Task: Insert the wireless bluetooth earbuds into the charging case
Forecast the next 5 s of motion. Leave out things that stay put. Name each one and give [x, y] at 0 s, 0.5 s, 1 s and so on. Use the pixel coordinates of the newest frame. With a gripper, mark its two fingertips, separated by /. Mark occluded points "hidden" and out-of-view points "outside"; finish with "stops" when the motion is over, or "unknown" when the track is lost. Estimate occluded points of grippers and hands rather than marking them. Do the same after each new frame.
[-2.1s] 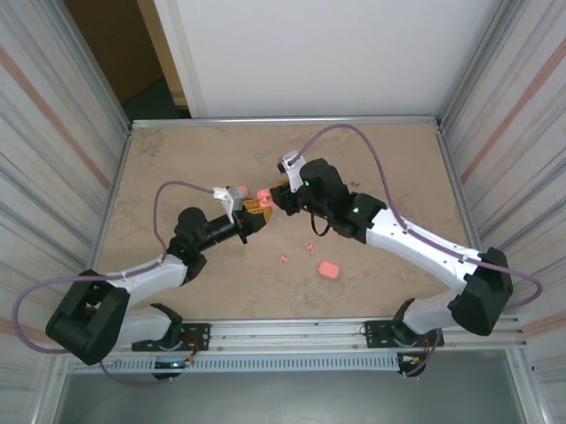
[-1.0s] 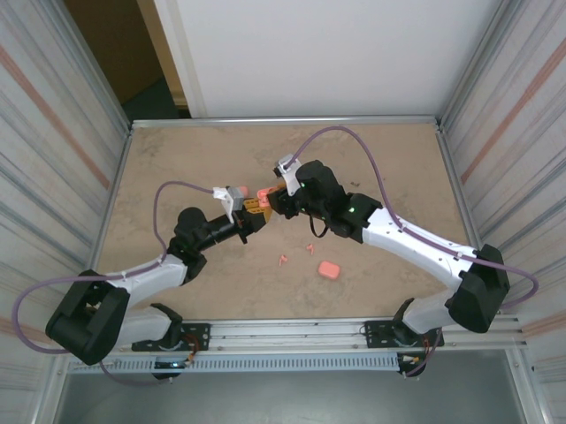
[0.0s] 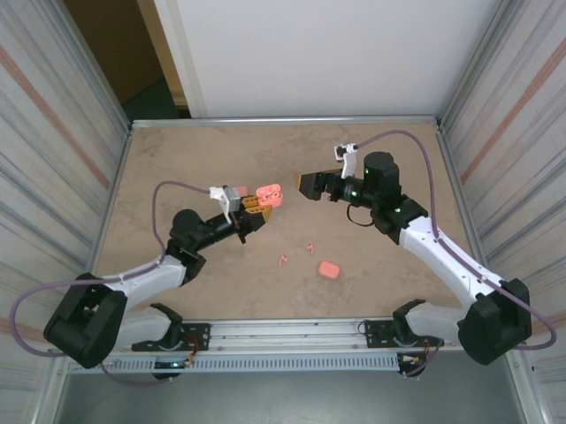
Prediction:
pink charging case: [270, 196] [270, 196] [270, 197] [271, 199] [271, 198] [265, 198] [254, 202] [249, 209] [255, 212] [259, 214] [264, 216]
robot's left gripper: [268, 203]/[271, 208] [270, 202]/[272, 207] [270, 203]/[272, 208] [271, 202]/[273, 207] [270, 202]/[273, 207] [264, 202]/[268, 205] [245, 205]/[249, 206] [248, 213]/[252, 214] [255, 218]/[259, 218] [256, 218]/[262, 217] [251, 217]/[262, 216]
robot's right gripper: [297, 179]/[317, 175] [277, 189]/[287, 185] [270, 190]/[277, 185] [270, 189]/[275, 182] [275, 190]/[281, 182] [301, 183]/[313, 177] [324, 182]/[345, 178] [338, 178]/[358, 179] [338, 178]/[358, 179] [337, 181]/[357, 184] [335, 185]/[359, 190]

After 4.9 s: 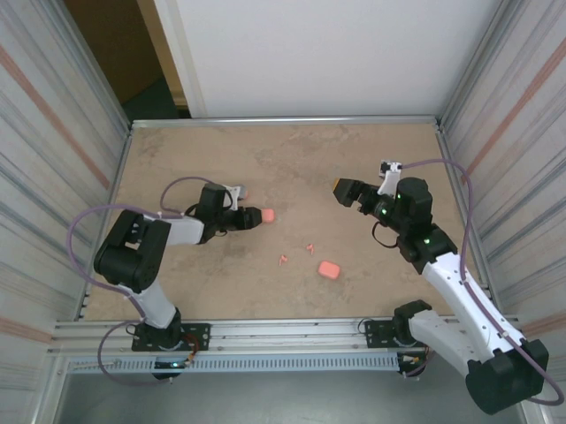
pink charging case: [329, 269] [329, 269] [329, 269] [329, 272] [329, 275] [328, 275] hidden [300, 212] [296, 204] stops
robot's left gripper: [253, 218]/[262, 217] [244, 204]/[256, 205] [230, 202]/[244, 204] [229, 201]/[243, 204] [230, 204]/[244, 206] [229, 203]/[244, 206] [229, 201]/[244, 204] [237, 191]/[249, 197] [246, 193]/[256, 201] [269, 195]/[277, 205] [287, 198]/[294, 207]
robot's right gripper: [337, 182]/[359, 186] [316, 224]/[341, 223] [311, 251]/[334, 247] [310, 266]/[332, 261] [315, 277]/[334, 272] [320, 277]/[334, 273] [314, 260]/[326, 255] [298, 219]/[309, 209] [294, 207]/[303, 194] stops

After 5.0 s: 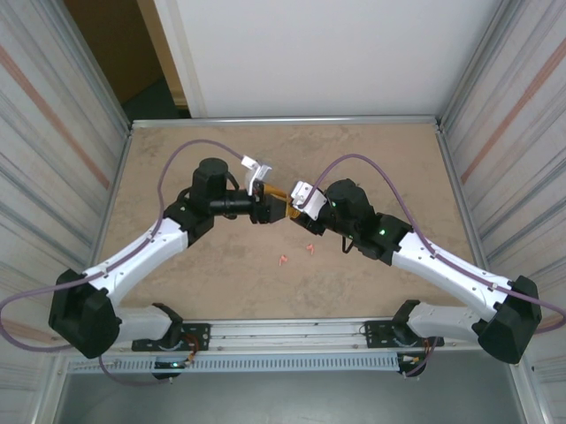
pink charging case: [295, 204] [295, 204] [296, 203] [298, 201] [289, 199] [278, 198] [274, 197] stops
robot's left gripper: [287, 198]/[294, 207] [292, 200]/[299, 208] [295, 201]/[299, 206] [296, 202]/[299, 205] [281, 199]/[283, 202] [273, 199]/[275, 203] [269, 197]/[271, 202] stops
robot's right gripper: [293, 209]/[301, 195] [293, 209]/[301, 195] [294, 209]/[301, 195] [295, 209]/[304, 194] [306, 210]/[325, 186] [299, 202]/[310, 184] [282, 201]/[287, 187] [281, 196]/[285, 183] [282, 189]/[287, 178] stops

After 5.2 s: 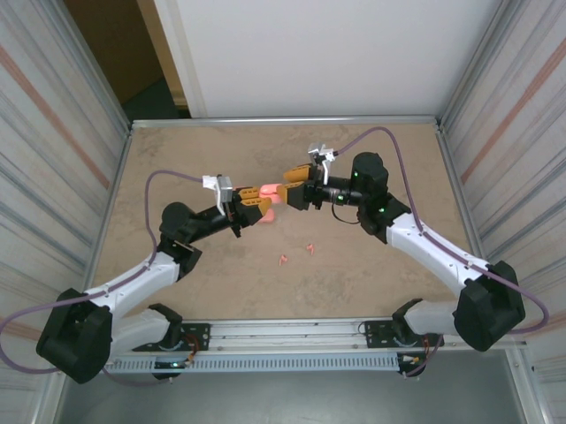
pink charging case: [272, 194] [272, 195] [265, 196] [260, 197] stops
robot's left gripper: [268, 197]/[270, 202] [269, 200]/[270, 205] [263, 202]/[265, 207] [251, 203]/[254, 209] stops
robot's right gripper: [279, 188]/[285, 176] [280, 182]/[288, 171] [291, 184]/[300, 174] [292, 215]/[302, 208] [282, 251]/[291, 246] [279, 259]/[287, 255] [279, 260]/[287, 256] [280, 261]/[287, 257] [280, 261]/[286, 257] [281, 258]/[284, 256] [284, 243]/[287, 241]

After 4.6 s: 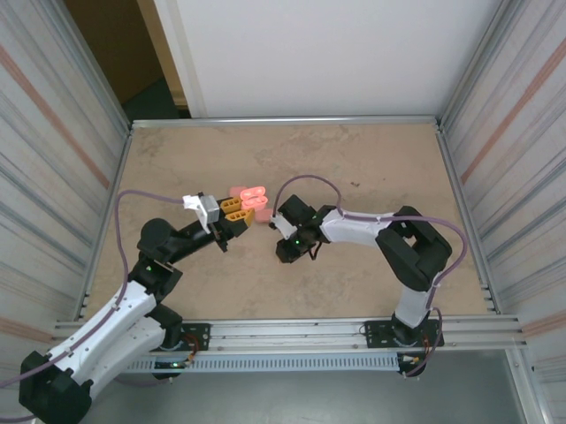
pink earbud: [283, 261] hidden hidden hidden [269, 192] [263, 194] [260, 197] [259, 199] stops
robot's right gripper: [281, 257]/[284, 255] [285, 239]/[287, 237] [291, 214]/[294, 211] [291, 198]/[294, 195] [273, 190]/[276, 186] [264, 193]/[266, 189] [263, 193]/[266, 189] [263, 196]/[265, 192] [261, 200]/[265, 194] [261, 201]/[269, 187] [288, 184]/[305, 168]

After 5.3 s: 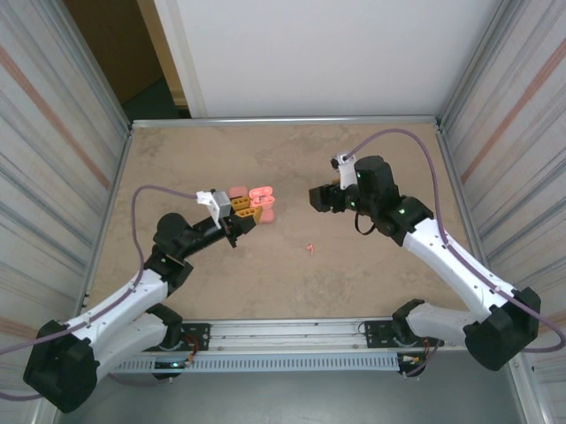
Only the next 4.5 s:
robot's right gripper: [312, 191]/[332, 184] [320, 221]/[339, 216] [311, 241]/[325, 237] [307, 244]/[320, 242] [306, 244]/[316, 242] [306, 246]/[315, 244] [308, 245]/[314, 244] [308, 241]/[313, 240] [309, 223]/[313, 222] [308, 208]/[311, 206]

